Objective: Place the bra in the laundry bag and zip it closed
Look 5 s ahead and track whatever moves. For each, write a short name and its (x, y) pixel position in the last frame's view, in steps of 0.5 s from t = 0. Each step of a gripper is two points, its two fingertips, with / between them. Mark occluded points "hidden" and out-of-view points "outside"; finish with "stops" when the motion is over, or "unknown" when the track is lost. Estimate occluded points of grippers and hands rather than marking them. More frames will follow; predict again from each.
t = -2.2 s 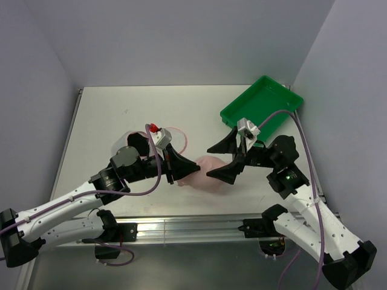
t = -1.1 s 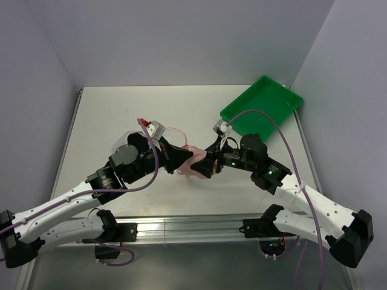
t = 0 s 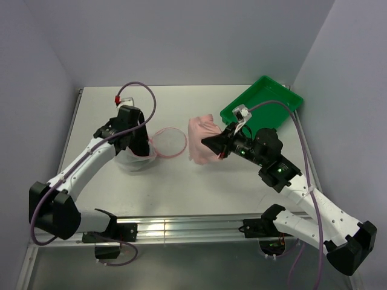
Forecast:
pink bra: (204, 140) (205, 139) (202, 135) (180, 143) (179, 153) (174, 159) (172, 163) (172, 159) (172, 154) (171, 157) (168, 164)
white mesh laundry bag with pink zipper: (148, 149) (155, 149) (181, 155) (182, 161) (180, 161) (176, 160) (177, 160) (180, 154) (181, 148) (178, 153) (171, 163)
robot's left gripper: (125, 137)/(142, 134) (147, 132)/(147, 132) (162, 142)/(162, 142) (160, 144)/(160, 144) (160, 144)/(160, 144) (159, 145)/(159, 145) (162, 144)/(162, 144) (162, 156)/(162, 156) (169, 154)/(169, 154) (167, 145)/(167, 145) (166, 146)/(166, 146)
robot's right gripper: (203, 139)/(203, 139) (208, 138)/(208, 138) (199, 133)/(199, 132) (180, 144)/(180, 143) (179, 155)/(180, 154) (170, 152)/(170, 152) (167, 169)/(167, 169) (167, 151)/(167, 151) (169, 145)/(170, 146) (170, 144)/(188, 145) (185, 141)/(203, 140)

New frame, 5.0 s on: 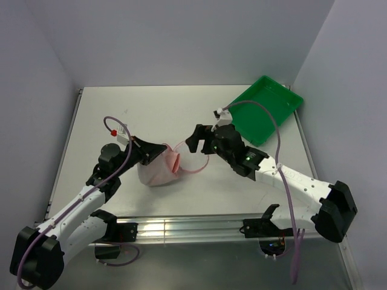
pink bra: (167, 164) (169, 164) (167, 166) (167, 166) (179, 161) (185, 162) (184, 162) (182, 160) stops
white mesh laundry bag with pink zipper: (170, 164) (177, 162) (176, 165) (175, 165) (192, 159) (195, 160) (191, 159) (188, 158) (188, 155) stops
robot's left gripper: (165, 146)/(165, 146) (163, 150)/(163, 150) (163, 151)/(163, 151) (164, 151)/(164, 151) (165, 146)/(165, 146) (181, 151)/(181, 151) (178, 143)/(178, 143) (174, 142)/(174, 142) (178, 137)/(178, 137) (179, 134)/(181, 133) (166, 128)/(178, 123)
robot's right gripper: (187, 140)/(205, 140) (211, 153)/(220, 155) (212, 158)/(221, 160) (215, 167)/(215, 167) (232, 139)/(232, 139) (238, 153)/(238, 153) (166, 142)/(179, 138) (208, 155)/(220, 155) (205, 151)/(213, 154) (205, 151)/(209, 155) (204, 149)/(204, 149)

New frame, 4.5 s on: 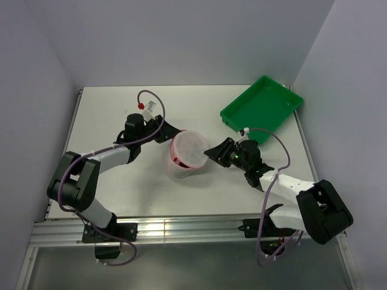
white mesh laundry bag with pink zipper: (187, 153) (186, 155) (186, 154) (186, 153) (188, 151) (190, 147) stops
robot's left gripper: (179, 134)/(182, 132) (164, 127)/(176, 122) (156, 150)/(168, 146) (169, 151)/(171, 151) (175, 142)/(175, 142) (176, 139)/(176, 139) (167, 131)/(176, 129) (185, 151)/(191, 152) (193, 165)/(201, 165) (196, 159)/(202, 159) (199, 157)/(200, 157)
robot's right gripper: (205, 151)/(208, 155) (205, 149)/(205, 149) (204, 152)/(204, 152) (203, 155)/(205, 155) (196, 159)/(207, 164) (198, 153)/(204, 158) (201, 151)/(202, 151) stops

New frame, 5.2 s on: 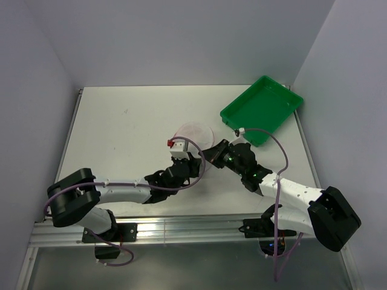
white mesh laundry bag with pink zipper: (193, 147) (193, 150) (189, 147) (190, 150) (189, 150) (191, 148) (186, 146) (185, 147) (184, 148) (183, 148) (180, 148)
robot's left gripper: (198, 159)/(200, 159) (185, 163)/(185, 163) (173, 160)/(173, 160) (186, 167)/(186, 167) (196, 166)/(196, 166) (193, 166)/(193, 166) (175, 162)/(175, 162) (189, 163)/(189, 163) (192, 164)/(192, 164) (191, 164)/(191, 164) (178, 164)/(178, 164)
robot's right gripper: (200, 153)/(200, 153) (203, 154)/(204, 155) (200, 146)/(200, 146) (201, 153)/(213, 155) (195, 161)/(201, 163) (201, 152)/(201, 152) (201, 138)/(202, 138) (199, 154)/(208, 156) (194, 156)/(200, 158) (196, 151)/(196, 151) (195, 137)/(195, 137)

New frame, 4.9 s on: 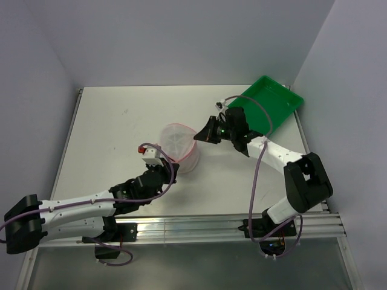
white mesh laundry bag with pink zipper: (180, 148) (183, 149) (180, 152) (180, 149) (180, 149) (181, 150) (179, 150) (182, 144) (186, 139) (184, 140) (183, 143)
robot's left gripper: (178, 164)/(178, 164) (189, 164)/(189, 164) (191, 164)/(191, 164) (175, 157)/(175, 157) (180, 162)/(180, 162) (186, 163)/(186, 163) (182, 159)/(182, 159) (169, 164)/(169, 164) (175, 163)/(175, 163) (188, 158)/(197, 158) (190, 155)/(195, 155)
robot's right gripper: (195, 137)/(195, 137) (196, 148)/(206, 151) (195, 153)/(195, 153) (191, 144)/(191, 144) (193, 141)/(202, 143) (190, 151)/(197, 153) (193, 148)/(193, 148) (202, 136)/(202, 136) (202, 135)/(202, 135) (199, 141)/(199, 141) (193, 145)/(193, 145)

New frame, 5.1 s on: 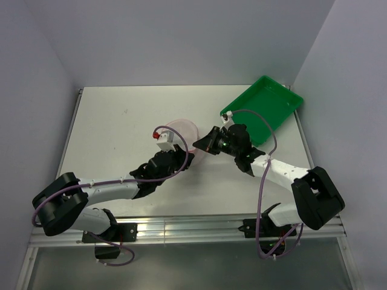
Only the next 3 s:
robot's left gripper: (191, 154)/(193, 154) (194, 156)/(194, 156) (196, 158)/(196, 158) (174, 162)/(174, 162) (172, 161)/(172, 161) (158, 156)/(172, 156) (147, 137)/(167, 136)
robot's right gripper: (193, 144)/(193, 144) (191, 147)/(191, 147) (195, 147)/(195, 147) (204, 142)/(204, 142) (203, 143)/(203, 143) (197, 147)/(198, 147) (203, 136)/(218, 138)

